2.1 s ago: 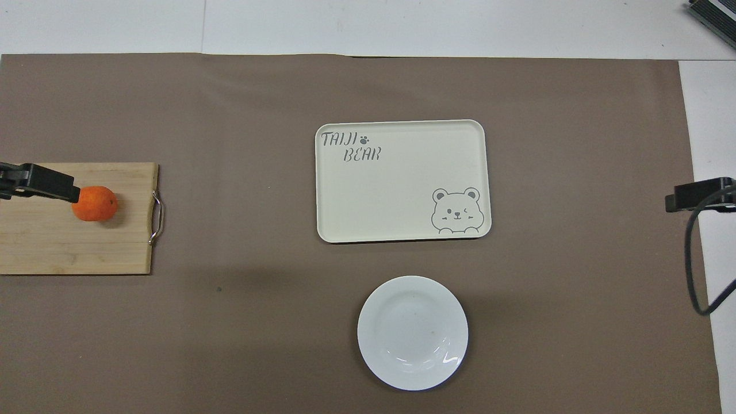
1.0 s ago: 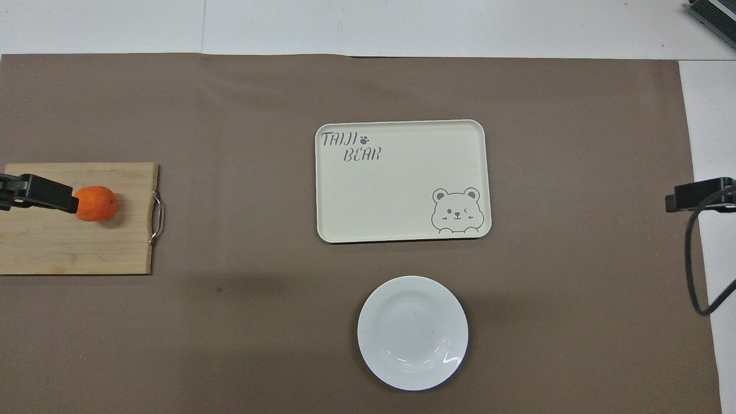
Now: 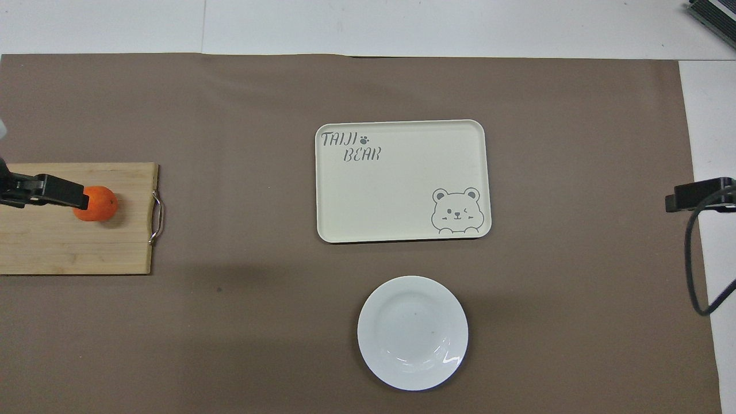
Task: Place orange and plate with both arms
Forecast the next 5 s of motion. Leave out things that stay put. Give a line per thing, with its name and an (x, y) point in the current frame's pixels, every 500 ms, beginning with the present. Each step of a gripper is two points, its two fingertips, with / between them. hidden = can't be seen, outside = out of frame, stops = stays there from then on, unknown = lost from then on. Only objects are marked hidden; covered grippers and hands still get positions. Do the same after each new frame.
orange: (95, 204) (95, 204) (96, 203) (98, 200) (94, 181) (119, 176) (184, 184) (256, 212) (333, 250) (364, 273) hidden
robot's left gripper: (76, 196)/(21, 195) (95, 203)/(48, 199) (106, 203)/(64, 196) (115, 201)/(82, 201) (115, 182)/(80, 184) (142, 174)/(103, 181) (207, 181)/(169, 190) (285, 208)/(247, 217) (351, 244)/(315, 252) (385, 271)/(352, 277) (424, 312)/(390, 314)

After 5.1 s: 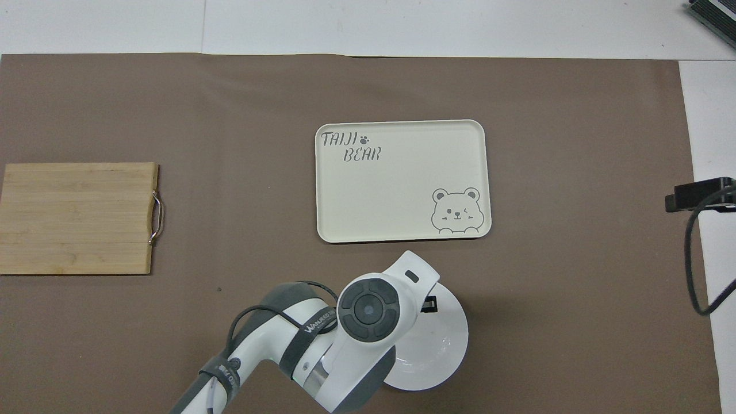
robot's left gripper: (429, 320)/(396, 321) (415, 300)/(373, 305) (354, 232)/(310, 247) (258, 189)/(213, 201) (161, 186)/(112, 192) (111, 194)/(54, 194) (91, 194)/(30, 193) stops
robot's right gripper: outside/(673, 204) outside/(673, 204) outside/(673, 204) outside/(673, 204) outside/(673, 204) outside/(673, 204) outside/(673, 204) (702, 220)/(642, 217) (564, 251)/(523, 253) (511, 289)/(483, 294) (489, 318)/(467, 327)

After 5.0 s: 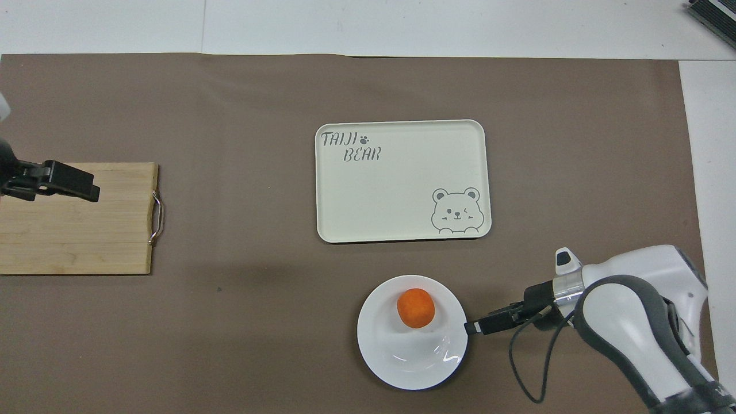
orange: (415, 307) (415, 307) (415, 307) (405, 316) (389, 329) (385, 298) (391, 218) (372, 174) (363, 159) (367, 175) (384, 164)
white round plate: (413, 332) (413, 332) (413, 332) (409, 332) (404, 326) (407, 283) (409, 203) (396, 170) (390, 165) (392, 177) (393, 181)
robot's right gripper: (489, 319)/(467, 328) (475, 331)/(457, 339) (468, 341)/(452, 347) (453, 346)/(452, 346) (451, 336)/(450, 336) (461, 297)/(460, 297) (458, 230)/(457, 230) (435, 187)/(434, 186) (434, 190)/(433, 189) (434, 201)/(433, 200) (463, 196)/(446, 189)

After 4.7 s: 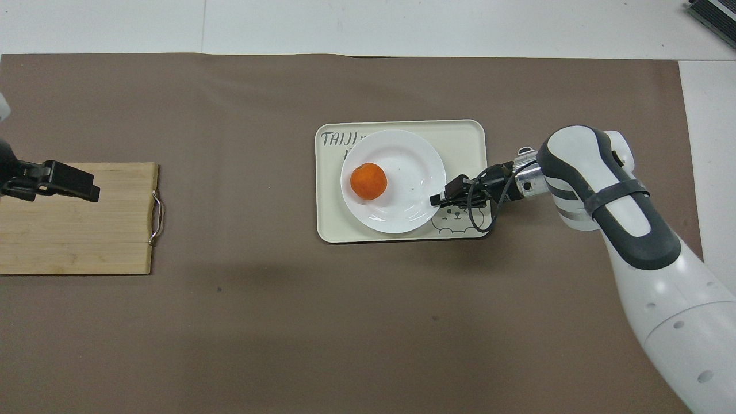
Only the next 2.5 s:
orange: (368, 181) (391, 156) (385, 159) (379, 163) (375, 168) (374, 170)
robot's right gripper: (439, 204)/(434, 201) (480, 188)/(456, 180) (538, 168)/(500, 165) (603, 162)/(556, 162) (687, 186)/(629, 183) outside/(671, 201)

